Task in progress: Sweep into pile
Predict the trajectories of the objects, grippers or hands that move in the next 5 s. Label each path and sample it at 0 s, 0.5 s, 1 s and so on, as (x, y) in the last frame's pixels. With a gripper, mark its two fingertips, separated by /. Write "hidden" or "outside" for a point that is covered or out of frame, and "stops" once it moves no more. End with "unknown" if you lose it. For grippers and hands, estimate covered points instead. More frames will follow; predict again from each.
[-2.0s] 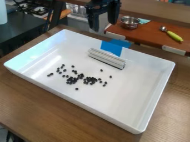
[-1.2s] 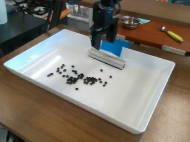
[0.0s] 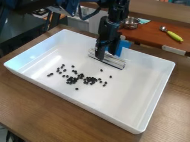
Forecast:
silver aluminum bar: (107, 59) (102, 63) (98, 68) (94, 72) (83, 79) (73, 82) (79, 67) (80, 61) (79, 61) (76, 63) (66, 72)
black beans: (80, 77) (80, 78) (80, 78) (80, 78) (71, 82) (62, 86) (62, 84) (61, 84) (61, 84) (61, 84) (61, 85)
black robot gripper: (100, 60)/(112, 55) (97, 65)/(108, 60) (93, 71)/(103, 66) (89, 76)/(98, 71) (78, 83)/(87, 78) (68, 87)/(78, 81) (75, 71)/(83, 66) (77, 65)/(84, 60) (76, 65)/(83, 60) (73, 67)/(80, 62) (63, 77)/(70, 71)

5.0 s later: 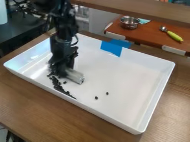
silver aluminum bar: (66, 72) (59, 79) (77, 64) (106, 63) (124, 76) (116, 82) (109, 87) (99, 92) (84, 92) (85, 79) (93, 69)
black beans: (61, 85) (59, 89) (62, 90) (63, 91) (63, 91) (62, 90) (61, 90) (59, 89) (56, 87) (54, 87) (54, 87)
white plastic tray: (94, 76) (94, 76) (94, 76) (94, 76) (94, 76) (94, 76) (93, 75) (93, 75) (91, 75) stops
black robot gripper: (63, 77)/(70, 71) (55, 83)/(63, 78) (73, 69)/(80, 64) (102, 68)/(110, 63) (119, 80)/(128, 75) (112, 86)/(121, 81) (104, 92)/(113, 87) (95, 97)/(104, 92) (78, 96)/(88, 92) (79, 84)/(89, 80) (88, 74)/(97, 69)

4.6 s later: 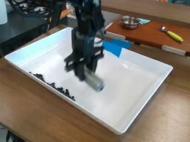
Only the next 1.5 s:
silver aluminum bar: (87, 75) (95, 67) (103, 59) (109, 52)
black robot gripper: (82, 80)/(91, 76) (90, 72)/(98, 67) (98, 64)/(105, 59) (105, 57)/(111, 52)

